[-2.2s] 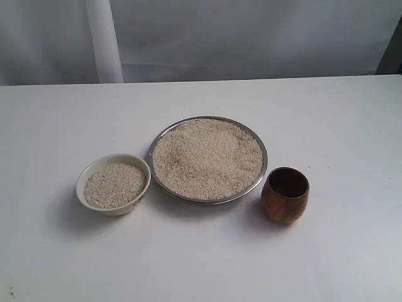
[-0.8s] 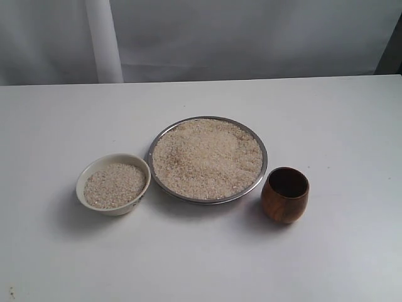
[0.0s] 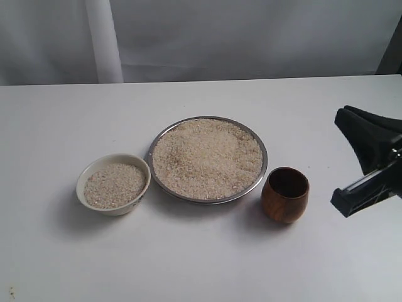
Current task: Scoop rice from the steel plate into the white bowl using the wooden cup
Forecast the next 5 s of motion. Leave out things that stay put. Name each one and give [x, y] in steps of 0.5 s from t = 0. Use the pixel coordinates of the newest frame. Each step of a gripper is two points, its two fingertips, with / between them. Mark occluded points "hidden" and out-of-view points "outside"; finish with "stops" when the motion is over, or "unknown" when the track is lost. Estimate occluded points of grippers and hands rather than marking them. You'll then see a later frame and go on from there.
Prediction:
robot's right gripper: [341, 113]/[341, 113] [304, 166]/[304, 166] [309, 200]/[309, 200] [317, 220]/[317, 220] [299, 231]/[342, 203] [301, 224]/[346, 207] [293, 216]/[337, 198] [272, 212]/[311, 192] [257, 202]/[294, 183] stops

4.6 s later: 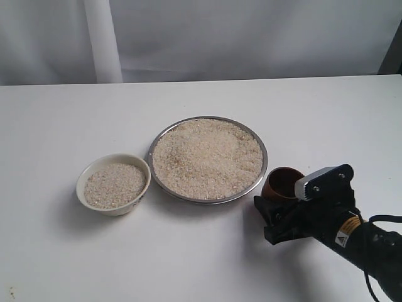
wooden cup: [285, 195] [285, 195] [290, 179] hidden hidden hidden [237, 108] [235, 119] [239, 120] hidden hidden
robot's right gripper: [258, 201]/[292, 184] [258, 201]/[292, 184] [264, 188]/[299, 166] [288, 160]/[329, 138] [285, 94]/[286, 43] [247, 109]/[231, 72] [245, 127]/[226, 93] [242, 136]/[224, 104] [247, 133]/[228, 101] [248, 144]/[228, 114] [244, 150]/[224, 120]

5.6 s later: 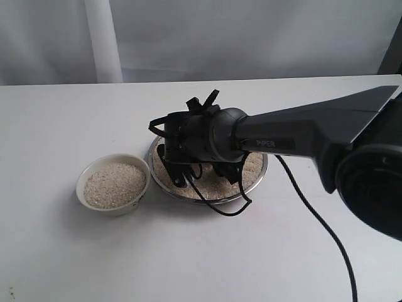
wooden cup: hidden hidden [224, 150] [221, 152] [216, 157] [210, 161] [210, 161] [201, 139] [195, 118] [175, 120] [157, 126]
robot's right gripper: [232, 158]/[214, 126] [230, 165]/[213, 132] [226, 171]/[210, 138] [220, 177]/[212, 141] [212, 179]/[214, 144] [196, 181]/[208, 149] [195, 178]/[210, 148] [185, 159]/[204, 130] [175, 136]/[197, 108] [159, 144]/[174, 107] [125, 137]/[122, 93]

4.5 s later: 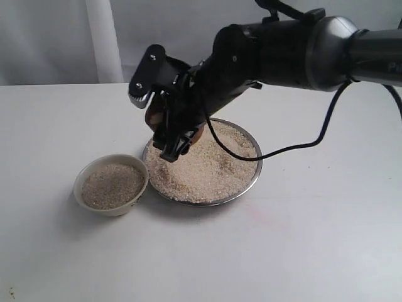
wooden cup: [175, 120] [157, 126] [139, 132] [126, 136] [137, 130] [132, 124] [127, 119] [125, 115] [136, 117] [149, 114] [197, 76]
robot's right gripper: [159, 144]/[174, 107] [125, 137]/[122, 93] [132, 154]/[117, 114] [138, 156]/[114, 121] [148, 144]/[120, 115] [145, 141]/[112, 114] [141, 129]/[105, 104] [136, 123]/[96, 100] [132, 121]/[91, 99] [154, 136]/[138, 95] [218, 93]/[214, 48]

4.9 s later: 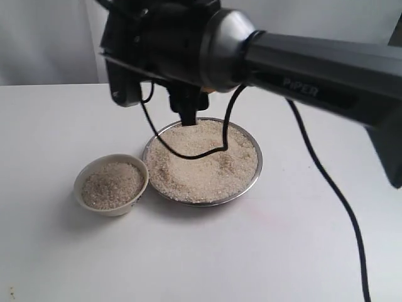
wooden cup: [193, 73] [211, 90] [228, 108] hidden [222, 133] [217, 136] [208, 142] [202, 145] [198, 150] [197, 153] [195, 156]
robot's right gripper: [199, 97]/[194, 52] [242, 106]/[233, 69] [242, 125]/[228, 93] [241, 137]/[226, 107] [234, 144]/[218, 114] [222, 155]/[207, 126] [211, 162]/[197, 131] [202, 168]/[191, 137] [196, 175]/[187, 142] [194, 179]/[192, 146] [187, 180]/[190, 148]

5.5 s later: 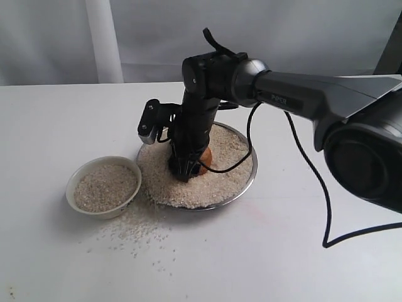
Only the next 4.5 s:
wooden cup: [191, 158] [189, 157] [191, 149] [191, 140] [190, 134] [184, 131] hidden hidden hidden hidden
robot's right gripper: [179, 181]/[185, 151] [176, 180]/[183, 151] [180, 167]/[189, 137] [180, 167]/[192, 135] [179, 160]/[190, 124] [174, 156]/[184, 119] [133, 139]/[141, 95] [113, 143]/[110, 98] [124, 155]/[112, 114] [128, 158]/[110, 121]

